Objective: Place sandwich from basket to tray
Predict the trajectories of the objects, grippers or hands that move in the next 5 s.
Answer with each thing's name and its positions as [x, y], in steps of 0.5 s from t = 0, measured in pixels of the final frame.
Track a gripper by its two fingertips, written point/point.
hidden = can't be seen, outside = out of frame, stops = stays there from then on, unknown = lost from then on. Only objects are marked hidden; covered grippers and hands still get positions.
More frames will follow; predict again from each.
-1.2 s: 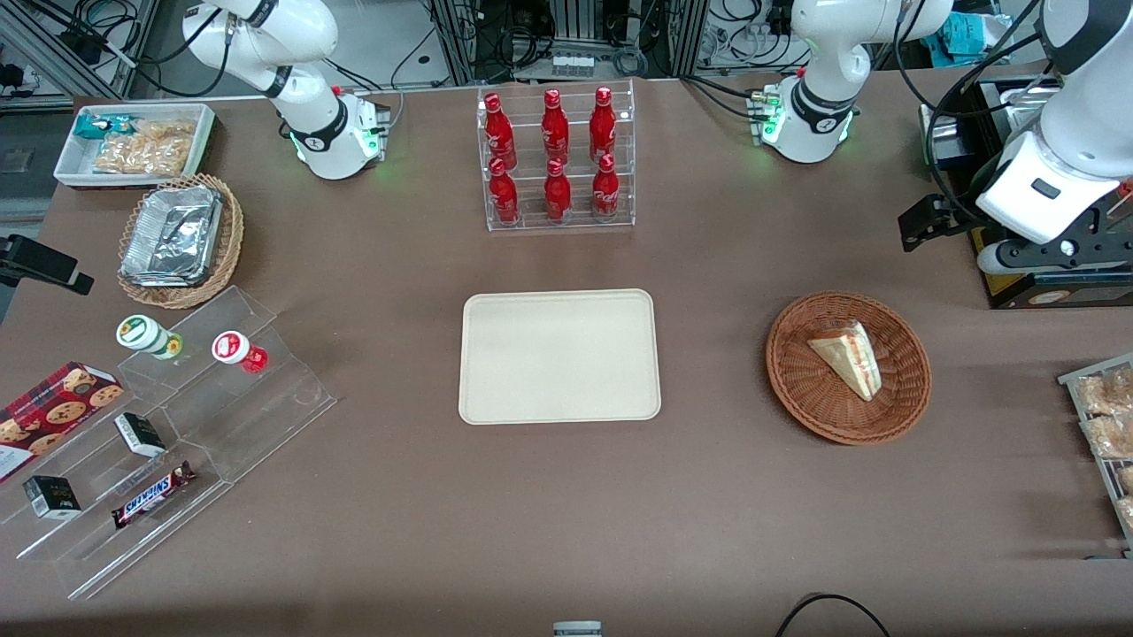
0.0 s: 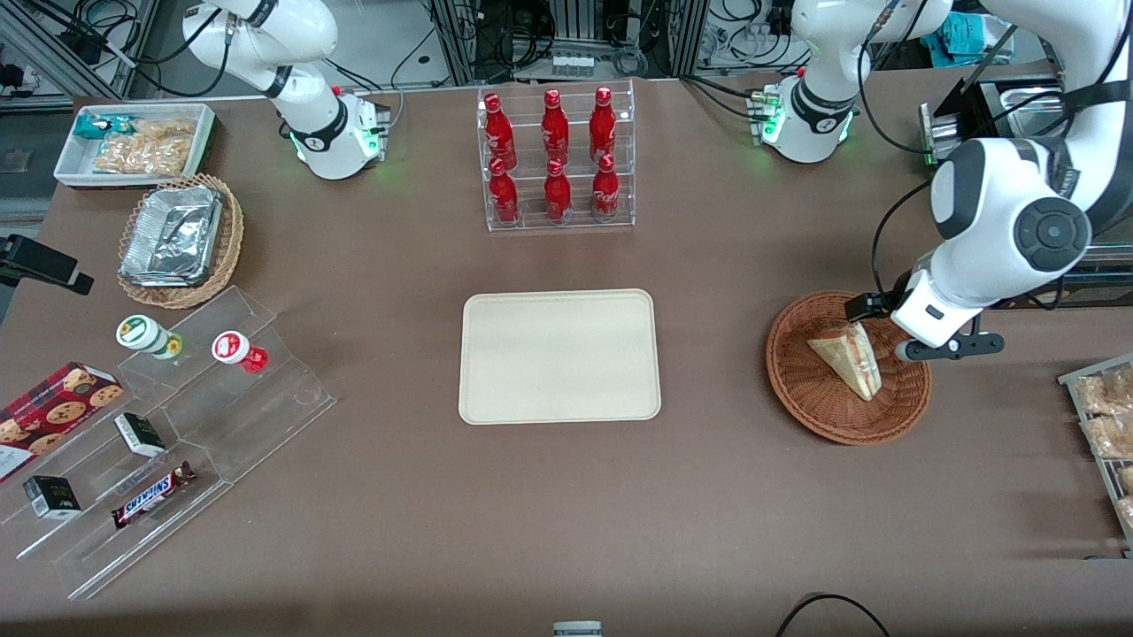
triangular sandwich: [850, 357] [850, 357] [850, 357] [850, 358] [839, 361] [766, 361] [693, 361] [629, 361] [570, 361] stops
gripper: [855, 317]/[909, 311] [851, 332]/[892, 307] [846, 352]/[874, 316] [835, 355]/[857, 327] [848, 344]/[853, 338] [807, 328]/[814, 325] [693, 333]/[700, 332] [606, 339]/[612, 337] [565, 338]/[572, 337] [558, 335]/[572, 332] [544, 335]/[591, 323]

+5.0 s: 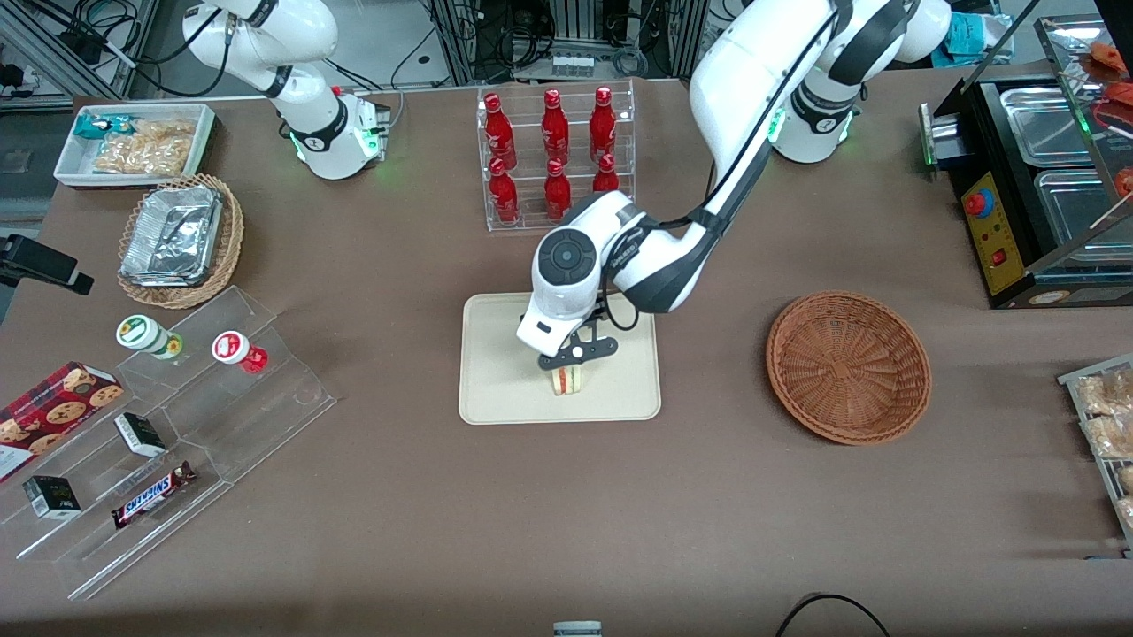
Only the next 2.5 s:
gripper: [544, 336]/[587, 325] [615, 340]/[666, 322] [716, 335]/[771, 325] [809, 283]/[869, 278] [885, 265]/[952, 260] [936, 247]/[1010, 245]

